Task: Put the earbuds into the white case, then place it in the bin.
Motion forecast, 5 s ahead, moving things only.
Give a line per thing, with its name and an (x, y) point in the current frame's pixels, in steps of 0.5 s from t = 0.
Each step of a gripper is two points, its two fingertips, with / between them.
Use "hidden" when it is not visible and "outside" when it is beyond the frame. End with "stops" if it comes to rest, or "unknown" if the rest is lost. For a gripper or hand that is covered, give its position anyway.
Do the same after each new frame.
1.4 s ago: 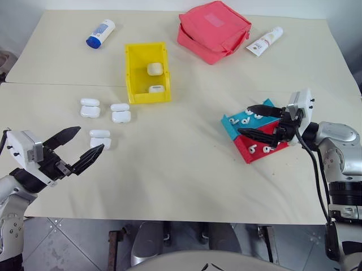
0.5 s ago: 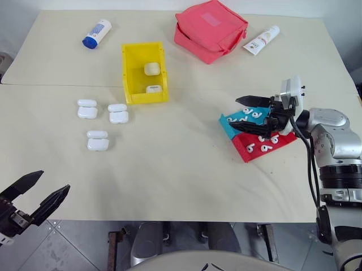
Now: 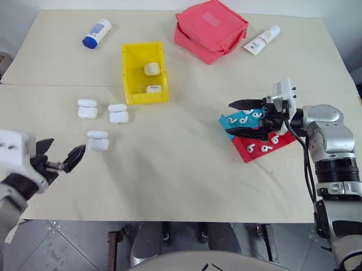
white earbud case: (98, 141) (98, 140) (98, 140) (98, 139) (98, 139) (101, 138) (112, 126) (132, 108) (182, 91) (215, 115) (226, 139)
white earbud: (248, 111) hidden hidden hidden hidden hidden hidden (250, 111) (254, 111) stops
white earbud: (243, 120) (243, 120) (244, 120) (244, 120) (244, 120) (247, 121) (246, 120) (246, 120) (249, 120) stops
left gripper: (54, 139)/(85, 145) (67, 139)/(96, 144) (80, 139)/(107, 144) (84, 138)/(110, 142) (86, 138)/(111, 142) (89, 134)/(113, 139) (101, 124)/(125, 129) (124, 104)/(149, 115) (182, 81)/(195, 104) (219, 102)/(225, 130) (231, 126)/(236, 154)
right gripper: (228, 105)/(225, 130) (229, 108)/(226, 134) (230, 112)/(227, 137) (231, 113)/(227, 139) (231, 113)/(228, 138) (230, 112)/(227, 138) (236, 113)/(234, 140) (244, 116)/(242, 143) (253, 127)/(246, 154) (273, 134)/(258, 159) (291, 140)/(277, 159)

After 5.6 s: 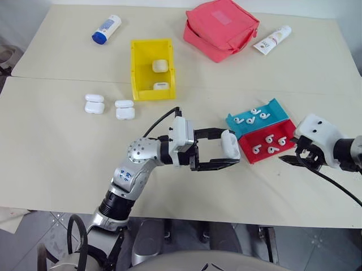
white earbud case: (230, 145) (229, 145) (228, 145) (227, 146) (226, 147) (226, 147) (228, 147) (224, 146) (222, 144) stops
white earbud: (273, 150) (273, 150) (273, 150) (281, 153) (300, 162) (301, 165) stops
left gripper: (235, 132)/(240, 161) (233, 132)/(239, 160) (232, 132)/(238, 161) (231, 133)/(237, 161) (230, 135)/(236, 163) (230, 135)/(236, 163) (232, 135)/(238, 163) (228, 134)/(234, 162) (226, 132)/(232, 159) stops
right gripper: (290, 140)/(279, 158) (281, 141)/(270, 157) (276, 142)/(268, 157) (273, 144)/(268, 155) (273, 145)/(269, 151) (268, 140)/(265, 143) (275, 137)/(272, 144) (277, 132)/(271, 146) (273, 131)/(267, 147) stops

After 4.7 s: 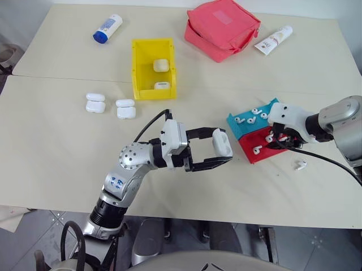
white earbud case: (222, 143) (222, 143) (222, 143) (221, 144) (221, 144) (221, 144) (221, 144) (221, 144) (220, 145) (219, 145) (214, 143)
white earbud: (270, 138) (269, 138) (269, 139) (268, 138) (268, 137) (268, 137) (268, 137) (268, 137) (266, 135) (265, 133) (237, 132)
left gripper: (226, 131)/(233, 158) (225, 131)/(233, 158) (225, 131)/(232, 158) (225, 131)/(232, 158) (225, 132)/(231, 158) (225, 132)/(231, 158) (225, 132)/(231, 158) (225, 132)/(231, 158) (224, 132)/(231, 159) (223, 132)/(230, 159) (217, 130)/(223, 158)
right gripper: (272, 131)/(265, 146) (274, 134)/(267, 150) (274, 136)/(268, 151) (271, 133)/(266, 148) (269, 130)/(264, 145) (269, 130)/(264, 145) (268, 132)/(264, 144) (267, 134)/(264, 142) (265, 132)/(262, 139) (263, 129)/(261, 136) (234, 127)/(232, 135)

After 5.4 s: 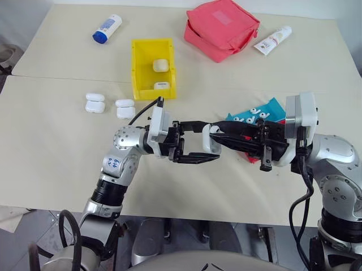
white earbud case: (212, 140) (211, 141) (211, 141) (211, 142) (207, 142) (201, 142) (194, 142) (180, 147) (183, 145) (189, 139) (190, 143)
white earbud: (215, 130) (215, 131) (216, 133) (217, 134) (212, 135) (206, 137) (199, 135) (185, 139) (188, 137) (193, 132) (193, 135)
left gripper: (215, 126)/(219, 156) (215, 126)/(219, 157) (215, 127)/(219, 158) (215, 128)/(219, 159) (213, 129)/(214, 159) (211, 130)/(209, 159) (204, 129)/(203, 160) (192, 133)/(188, 165) (194, 131)/(191, 162) (197, 125)/(199, 154) (196, 128)/(201, 157)
right gripper: (211, 125)/(210, 134) (212, 125)/(210, 136) (213, 127)/(211, 138) (213, 129)/(212, 140) (213, 125)/(212, 139) (214, 120)/(213, 137) (255, 117)/(249, 132) (277, 133)/(268, 146) (298, 144)/(288, 155) (279, 112)/(270, 124) (262, 106)/(256, 116)

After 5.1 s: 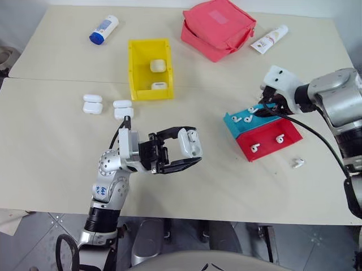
white earbud: (252, 110) (255, 108) (259, 106) hidden (258, 106) (258, 106) hidden hidden (261, 106) hidden (256, 104)
right gripper: (259, 104)/(253, 114) (262, 103)/(257, 111) (264, 103)/(260, 110) (257, 103)/(253, 107) (260, 103)/(256, 109) (258, 104)/(253, 110) (257, 104)/(253, 108) (256, 99)/(252, 104) (256, 95)/(252, 101) (258, 100)/(254, 105) (256, 102)/(253, 107)

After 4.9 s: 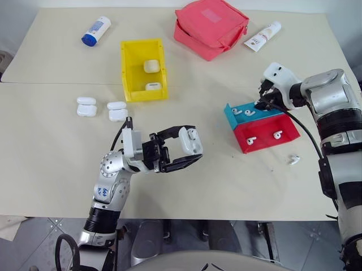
white earbud: (257, 104) hidden hidden hidden hidden hidden (251, 106) (250, 106) (245, 109) stops
right gripper: (257, 101)/(254, 107) (253, 96)/(251, 99) (249, 87)/(247, 90) (246, 89)/(244, 91) (247, 98)/(245, 101) (251, 105)/(248, 109) (257, 101)/(253, 107) (254, 103)/(250, 110) (254, 103)/(251, 110) (258, 98)/(255, 105) (264, 95)/(260, 103)

